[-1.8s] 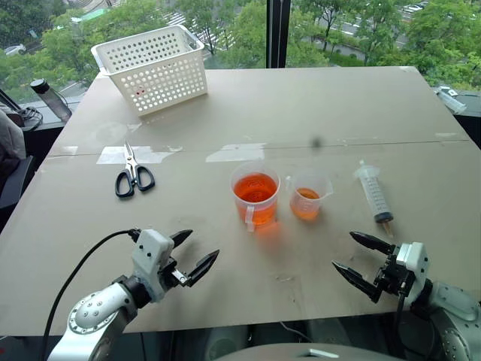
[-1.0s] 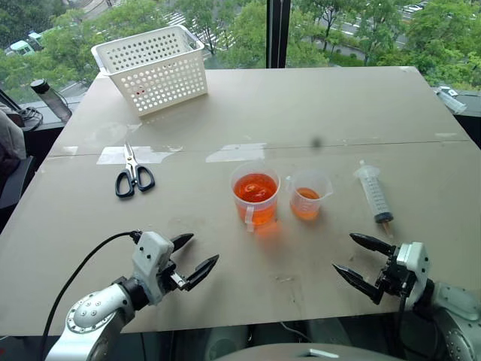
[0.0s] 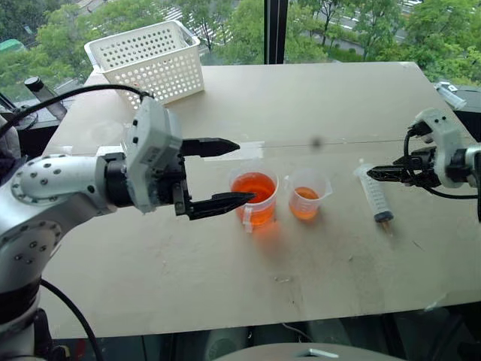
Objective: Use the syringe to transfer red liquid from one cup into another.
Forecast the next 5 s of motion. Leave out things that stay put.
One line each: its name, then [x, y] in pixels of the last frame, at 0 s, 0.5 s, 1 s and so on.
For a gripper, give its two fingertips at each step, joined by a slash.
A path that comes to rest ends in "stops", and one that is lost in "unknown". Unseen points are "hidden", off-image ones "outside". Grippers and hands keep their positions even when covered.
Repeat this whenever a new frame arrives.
clear plastic syringe: [374, 196] [374, 196] [374, 195] [370, 182] [322, 117] [262, 107] [243, 135] [244, 142] stops
left gripper: [240, 147]/[256, 195] [251, 135]/[269, 183] [259, 138]/[273, 191] [246, 141]/[262, 190] [205, 67]/[230, 113] [181, 20]/[207, 63] [204, 63]/[222, 107] [210, 65]/[225, 110] [217, 71]/[232, 114] [232, 88]/[241, 110] [243, 98]/[248, 104]
right gripper: [371, 168]/[366, 173] [364, 170]/[359, 177] [368, 169]/[347, 179] [367, 160]/[350, 168] [323, 97]/[305, 107] [266, 87]/[245, 104] [245, 116]/[227, 136] [246, 124]/[228, 143] [247, 126]/[228, 144] stops

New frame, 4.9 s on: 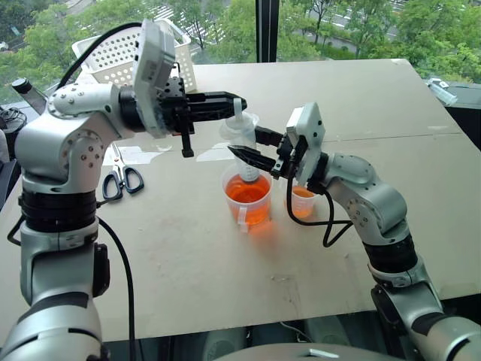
clear plastic syringe: [243, 144] [245, 143] [246, 141] [246, 140] [243, 142] [239, 149] [252, 124] [272, 121] [293, 127] [314, 132] [315, 132]
left gripper: [242, 99]/[247, 105] [245, 95]/[250, 100] [247, 92]/[252, 97] [247, 89]/[252, 95] [243, 83]/[250, 97] [211, 63]/[222, 98] [199, 49]/[211, 86] [232, 48]/[242, 85] [272, 50]/[281, 86] [313, 53]/[320, 87] [321, 72]/[322, 84]
right gripper: [245, 129]/[228, 146] [247, 130]/[230, 145] [249, 131]/[231, 146] [249, 132]/[231, 147] [246, 134]/[229, 149] [243, 142]/[225, 157] [255, 114]/[236, 131] [276, 110]/[256, 127] [297, 116]/[277, 131] [319, 121]/[299, 135] [320, 122]/[300, 137]

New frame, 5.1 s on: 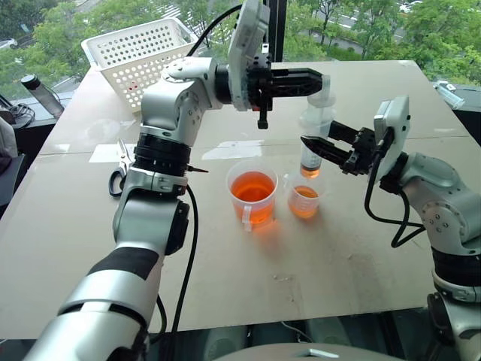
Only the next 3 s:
clear plastic syringe: [315, 132] [314, 138] [314, 141] [321, 129] [325, 125] [372, 140] [370, 177]
left gripper: [322, 76]/[323, 83] [321, 88]/[322, 95] [320, 94]/[322, 102] [324, 87]/[331, 118] [262, 17]/[279, 57] [179, 96]/[204, 121] [165, 171]/[191, 193]
right gripper: [320, 123]/[301, 137] [320, 127]/[301, 142] [320, 128]/[301, 142] [327, 113]/[308, 128] [332, 109]/[311, 121] [369, 125]/[356, 132] [360, 158]/[350, 164]

